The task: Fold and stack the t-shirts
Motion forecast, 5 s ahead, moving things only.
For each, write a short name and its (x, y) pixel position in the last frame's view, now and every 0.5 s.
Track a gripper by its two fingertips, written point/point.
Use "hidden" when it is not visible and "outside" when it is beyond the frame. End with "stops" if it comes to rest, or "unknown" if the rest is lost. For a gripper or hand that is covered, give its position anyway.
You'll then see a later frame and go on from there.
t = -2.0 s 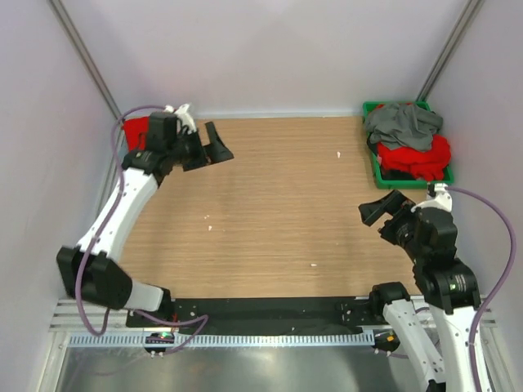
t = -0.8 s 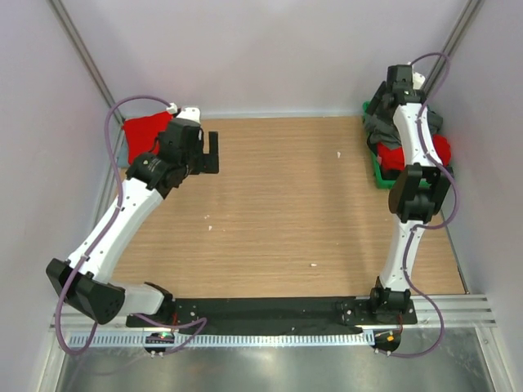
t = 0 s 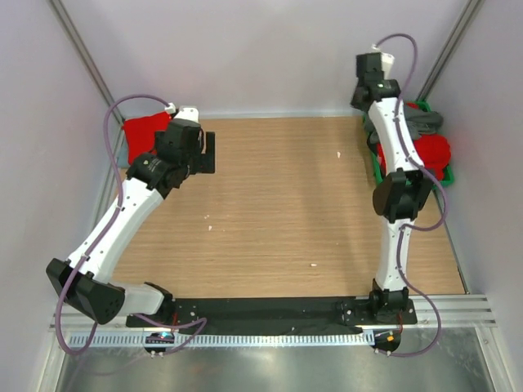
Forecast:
dark grey t-shirt: (399, 122) (308, 150) (306, 161) stops
robot's left gripper: (175, 160)/(208, 161) (165, 163)/(197, 162) (193, 207)/(222, 204) (238, 188)/(257, 185) (229, 205)/(250, 204) (201, 224)/(224, 222) (199, 228)/(222, 226) stops
robot's right gripper: (362, 105)/(362, 105) (336, 133)/(368, 141) (329, 196)/(358, 204) (324, 206)/(351, 213) (333, 213)/(351, 220) (338, 206)/(350, 210) (345, 208)/(346, 208) (346, 210)/(354, 212) (346, 211)/(355, 214) (346, 216)/(350, 217) (350, 217)/(351, 217)

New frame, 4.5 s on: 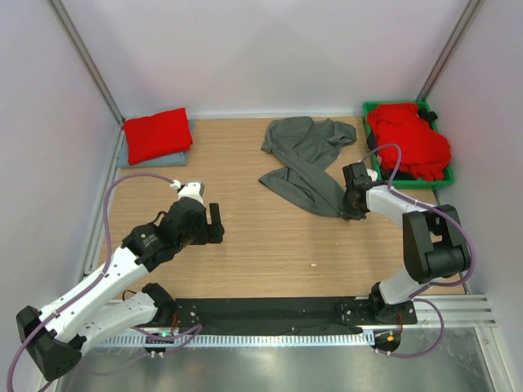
dark grey t-shirt: (307, 165) (307, 165) (306, 168) (306, 173) (306, 175) (306, 176) (288, 184) (267, 200) (258, 208) stops
robot's left gripper: (199, 230)/(223, 229) (199, 230)/(223, 229) (199, 230)/(223, 229) (231, 186)/(253, 182) (263, 161)/(277, 155) (276, 167)/(276, 167) (250, 152)/(250, 152) (206, 216)/(235, 215) (195, 258)/(216, 252) (199, 267)/(211, 261) (202, 263)/(210, 258)
robot's right gripper: (347, 216)/(350, 217) (351, 217)/(351, 217) (341, 215)/(341, 216) (323, 245)/(324, 245) (329, 251)/(330, 251) (331, 250)/(332, 250) (338, 227)/(339, 227) (346, 234)/(346, 234) (344, 235)/(345, 235) stops

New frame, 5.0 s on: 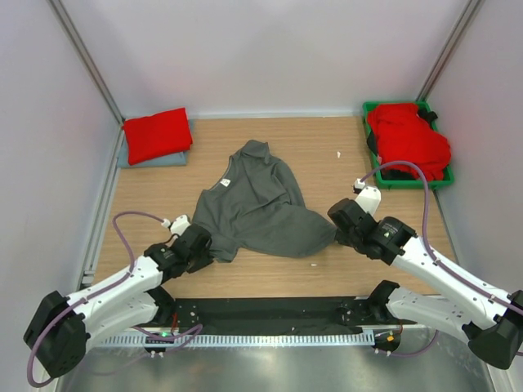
dark grey t-shirt: (258, 208) (258, 208) (263, 219) (267, 238) (271, 254) (276, 249) (281, 245) (283, 243) (282, 241) (279, 230) (277, 227)
robot's left gripper: (202, 262)/(210, 258) (206, 257)/(206, 257) (186, 209)/(186, 209) (129, 171)/(129, 171) (110, 156)/(110, 156) (201, 132)/(227, 130) (187, 150)/(217, 147) (191, 213)/(217, 206) (197, 208)/(220, 200) (208, 170)/(229, 164) (191, 149)/(219, 141)
robot's right gripper: (341, 232)/(342, 232) (341, 232)/(342, 232) (348, 199)/(349, 199) (414, 188)/(414, 188) (462, 172)/(463, 172) (335, 158)/(364, 159) (339, 148)/(370, 154) (315, 193)/(342, 198) (312, 198)/(338, 202) (316, 197)/(343, 200) (319, 188)/(347, 192)

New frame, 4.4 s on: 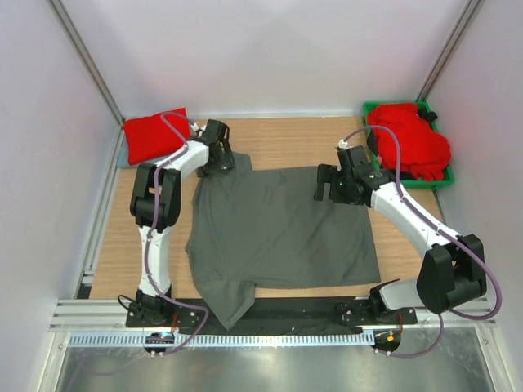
dark grey t-shirt: (279, 230) (277, 228) (275, 225) (273, 222) stops
robot's left gripper: (207, 175)/(228, 169) (195, 152)/(222, 145) (164, 199)/(192, 189) (188, 252)/(211, 240) (206, 296)/(228, 293) (208, 305)/(226, 301) (211, 304)/(215, 303) (219, 301)/(219, 301) (214, 283)/(214, 283) (223, 277)/(223, 277) (230, 276)/(230, 276)
robot's right gripper: (316, 197)/(343, 200) (318, 190)/(345, 193) (326, 200)/(352, 208) (339, 227)/(365, 241) (342, 242)/(368, 255) (341, 242)/(368, 254) (341, 242)/(368, 254) (345, 240)/(372, 254) (343, 255)/(366, 270) (340, 261)/(362, 275) (352, 258)/(363, 265)

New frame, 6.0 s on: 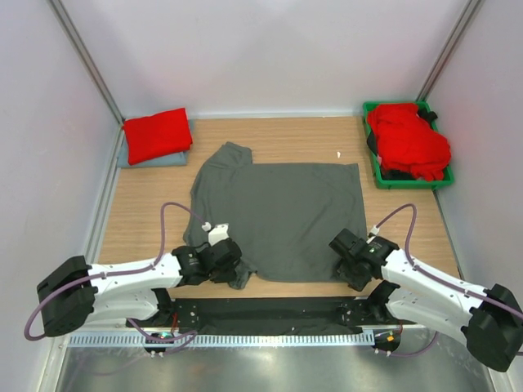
dark grey t-shirt: (274, 218) (274, 217) (273, 216) (272, 214) (273, 214) (272, 210) (271, 205) (271, 201) stops
robot's left gripper: (235, 274)/(235, 274) (216, 271)/(216, 271) (192, 258)/(192, 258) (190, 260)/(190, 260) (206, 267)/(206, 267) (209, 249)/(209, 249) (203, 217)/(203, 217) (204, 208)/(204, 208) (207, 198)/(207, 198) (208, 186)/(209, 186) (183, 170)/(209, 169)
robot's right gripper: (338, 276)/(349, 285) (337, 274)/(348, 283) (338, 275)/(346, 282) (339, 277)/(339, 277) (346, 261)/(346, 261) (351, 246)/(351, 246) (348, 227)/(348, 227) (345, 220)/(345, 220) (347, 218)/(347, 218) (342, 217)/(351, 221) (346, 177)/(373, 190)

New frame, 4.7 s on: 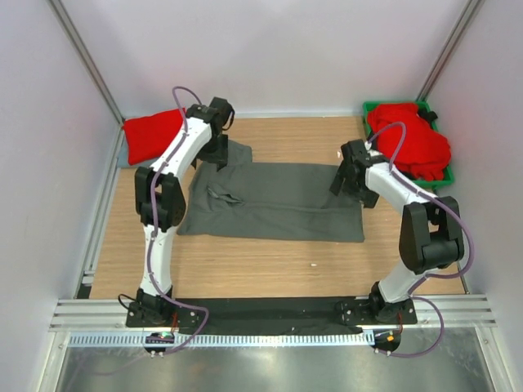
dark grey t-shirt: (270, 198) (270, 198) (270, 198) (270, 198) (271, 201) (273, 206) (274, 211) stops
robot's left gripper: (198, 169)/(217, 170) (177, 210)/(203, 204) (179, 238)/(203, 225) (177, 240)/(197, 225) (189, 232)/(190, 231) (187, 234)/(187, 234) (182, 257)/(196, 245) (181, 223)/(195, 216) (199, 236)/(201, 235) (197, 246)/(199, 245) (195, 247)/(197, 246)
robot's right gripper: (339, 195)/(364, 206) (342, 204)/(368, 218) (343, 225)/(366, 241) (350, 229)/(365, 242) (356, 235)/(357, 236) (363, 237)/(364, 238) (360, 229)/(376, 248) (326, 202)/(339, 209) (240, 214)/(240, 214) (230, 223)/(230, 223) (234, 219)/(234, 219)

